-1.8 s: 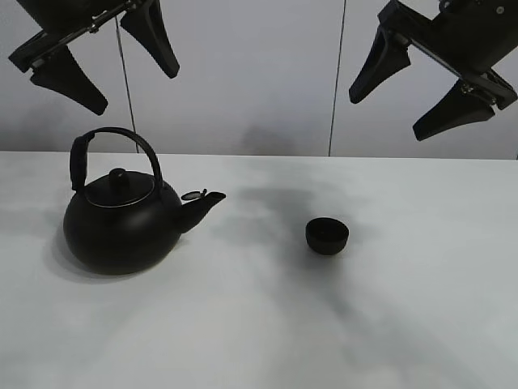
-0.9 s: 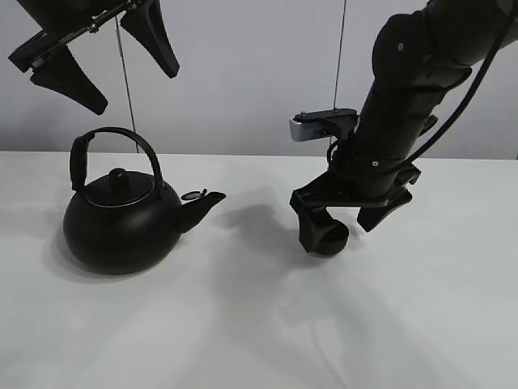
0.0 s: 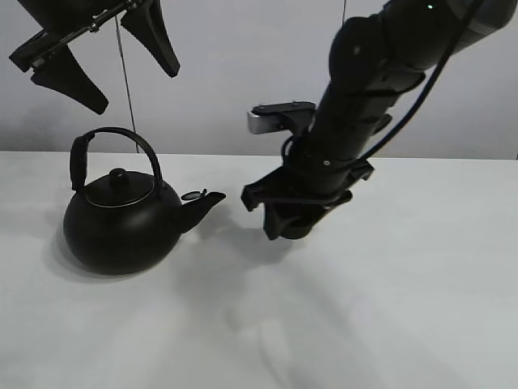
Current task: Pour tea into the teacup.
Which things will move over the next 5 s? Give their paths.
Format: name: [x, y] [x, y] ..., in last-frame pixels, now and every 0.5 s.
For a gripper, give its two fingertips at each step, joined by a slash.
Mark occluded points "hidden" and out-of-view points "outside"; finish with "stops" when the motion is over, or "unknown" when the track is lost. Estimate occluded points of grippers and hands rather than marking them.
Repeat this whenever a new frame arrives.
small black teacup: [293, 221] [252, 240] [252, 246] stops
left gripper: [104, 109]/[175, 74] [104, 109]/[175, 73] [104, 109]/[175, 73] [105, 108]/[175, 72] [105, 106]/[176, 71] [106, 106]/[176, 70] [106, 105]/[176, 70] [107, 104]/[176, 68] [108, 100]/[177, 65] [102, 91]/[161, 61] [83, 77]/[105, 62]
right gripper: [271, 237]/[306, 228] [231, 258]/[265, 246] [227, 267]/[271, 250] [356, 206]/[381, 198] [485, 146]/[491, 146] outside outside outside outside outside outside

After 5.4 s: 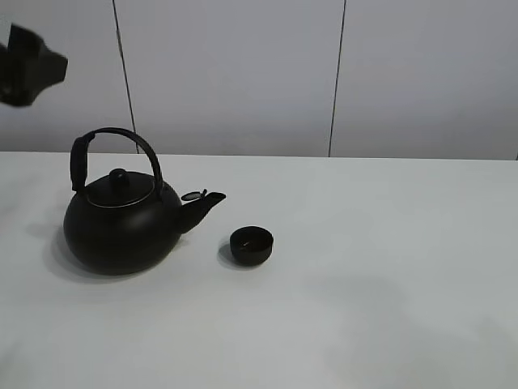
black teapot: [131, 211] [131, 211] [131, 211] [131, 211] [131, 211] [128, 211] [124, 213] [137, 205] [151, 202] [153, 203] [162, 199]
left gripper: [66, 65]/[57, 62] [115, 117]/[102, 115] [116, 172]/[103, 168] [111, 154]/[98, 152] [114, 164]/[102, 161] [103, 167]/[96, 163] [95, 166]/[91, 162] [110, 157]/[106, 153] [129, 152]/[125, 147] [135, 151]/[131, 146] [147, 147]/[143, 142]

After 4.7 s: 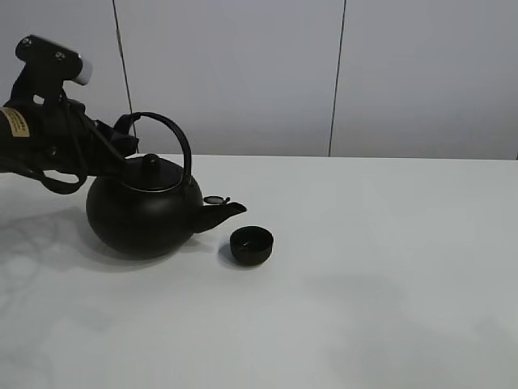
black teapot: [154, 199] [168, 200] [172, 203] [165, 200] [167, 189] [153, 185] [136, 196] [133, 209] [135, 215] stops
left gripper: [137, 147]/[133, 142] [155, 147]/[151, 142] [159, 148]/[155, 143] [153, 147]/[149, 142] [149, 140]/[145, 135] [126, 140]/[122, 136] [103, 152]/[99, 148] [100, 164]/[96, 160] [108, 167]/[100, 163] [118, 163]/[103, 160] [105, 129]/[92, 126]

